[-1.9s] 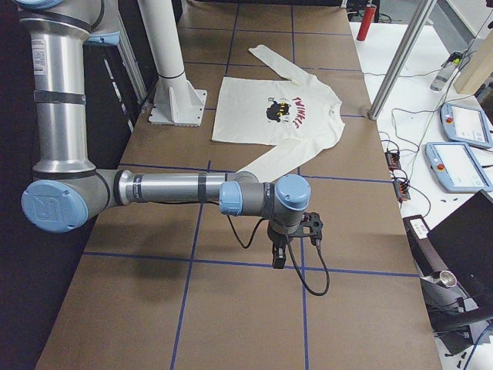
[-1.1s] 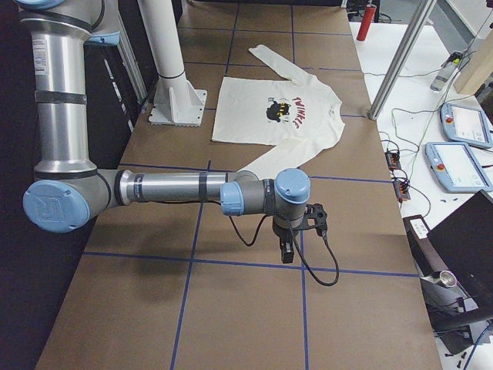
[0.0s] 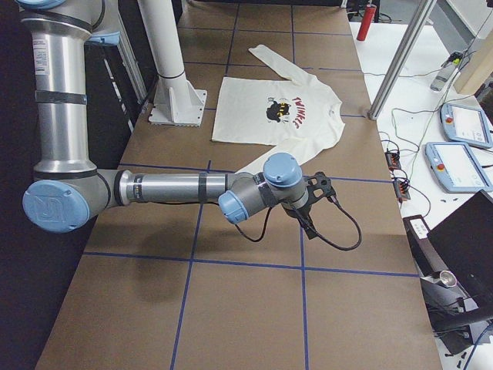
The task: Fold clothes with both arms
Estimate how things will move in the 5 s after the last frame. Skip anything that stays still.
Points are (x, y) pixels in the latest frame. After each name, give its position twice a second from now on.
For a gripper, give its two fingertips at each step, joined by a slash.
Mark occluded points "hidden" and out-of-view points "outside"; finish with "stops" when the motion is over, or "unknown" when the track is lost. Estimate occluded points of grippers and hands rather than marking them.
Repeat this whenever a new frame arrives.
robot's right gripper: (299, 208)/(311, 232) (282, 183)/(287, 206) (259, 175)/(257, 192) (245, 182)/(243, 194) (239, 188)/(237, 200) (237, 192)/(235, 203) (236, 195)/(234, 204) (236, 196)/(236, 197) (243, 186)/(243, 186) (269, 165)/(269, 166) (295, 129)/(295, 129)

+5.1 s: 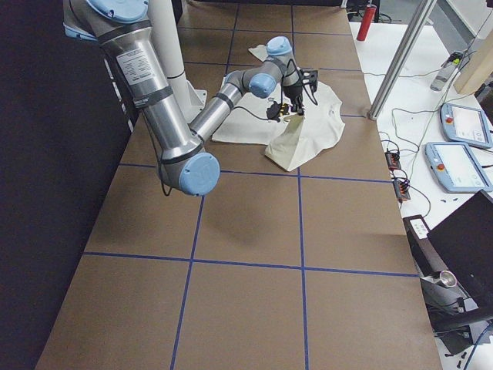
robot's left gripper: outside outside outside outside outside outside outside (289, 9)/(282, 14) (273, 20)/(265, 26) (263, 35)/(255, 41) (258, 44)/(249, 51)
robot's right gripper: (301, 116)/(301, 116) (315, 77)/(315, 77) (307, 78)/(307, 78) (300, 69)/(300, 69) (300, 62)/(300, 63) (303, 56)/(303, 65) (310, 52)/(309, 63) (313, 73)/(317, 85) (307, 104)/(316, 118) (302, 117)/(311, 132) (301, 118)/(310, 133)

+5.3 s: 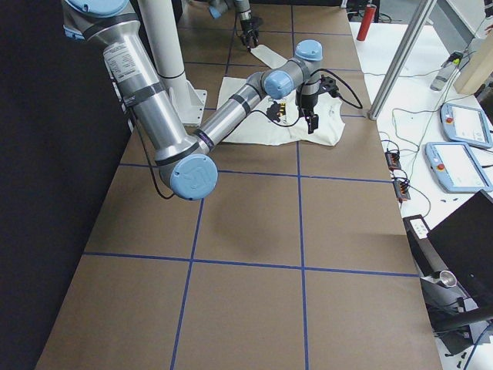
robot's left gripper: (257, 46)/(249, 52) (254, 50)/(253, 51) (271, 46)/(270, 46) (297, 44)/(297, 44) (316, 45)/(315, 45) (320, 64)/(320, 65) (301, 100)/(301, 101) (299, 110)/(299, 111) (299, 113)/(298, 113) (300, 108)/(295, 114) (308, 83)/(301, 90)

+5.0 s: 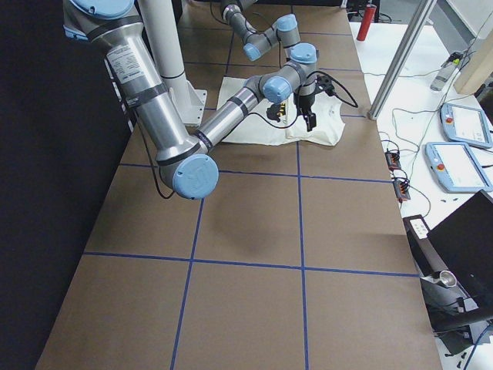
robot's left gripper: (308, 84)/(301, 91) (297, 62)/(291, 68) (268, 56)/(267, 60) (246, 69)/(247, 72) (234, 74)/(234, 78) (228, 77)/(228, 81) (227, 77)/(227, 81) stops
robot's right gripper: (299, 114)/(307, 129) (282, 104)/(284, 120) (250, 98)/(247, 114) (234, 103)/(228, 118) (231, 110)/(224, 123) (230, 110)/(223, 124) (229, 110)/(222, 124) (229, 109)/(222, 124) (228, 110)/(221, 124) (222, 116)/(215, 129) (216, 131)/(210, 140)

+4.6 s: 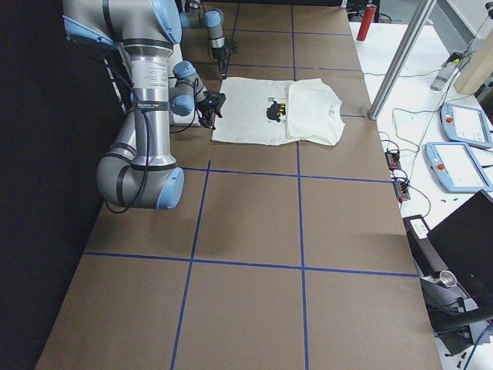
robot's left gripper: (225, 80)/(225, 80) (225, 79)/(225, 79) (224, 79)/(224, 79) (224, 79)/(224, 79) (224, 79)/(224, 79) (224, 79)/(224, 79) (224, 79)/(224, 79) (222, 73)/(222, 73) (213, 45)/(213, 45) (225, 39)/(225, 39) (252, 35)/(252, 35)
robot's right gripper: (221, 118)/(214, 130) (215, 131)/(210, 141) (214, 135)/(209, 143) (214, 137)/(210, 143) (214, 137)/(210, 144) (214, 138)/(210, 144) (213, 141)/(213, 141) (216, 131)/(216, 131) (209, 108)/(209, 108) (217, 93)/(217, 94) (250, 92)/(250, 92)

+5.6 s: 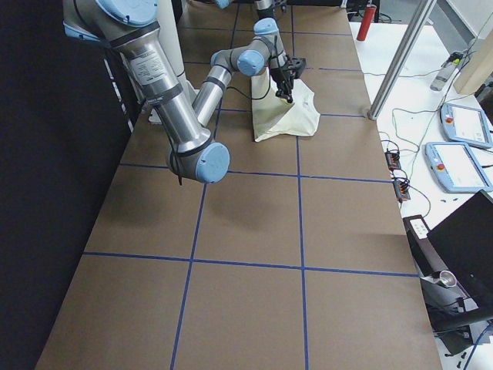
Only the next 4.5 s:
robot's left gripper: (275, 45)/(275, 45) (293, 59)/(293, 60) (299, 67)/(299, 67) (300, 64)/(299, 69) (288, 54)/(285, 63) (270, 61)/(269, 67) (260, 70)/(260, 75) (256, 75)/(255, 78) stops
robot's right gripper: (292, 103)/(292, 103) (312, 118)/(311, 118) (313, 126)/(313, 126) (315, 120)/(313, 126) (315, 111)/(313, 125) stops

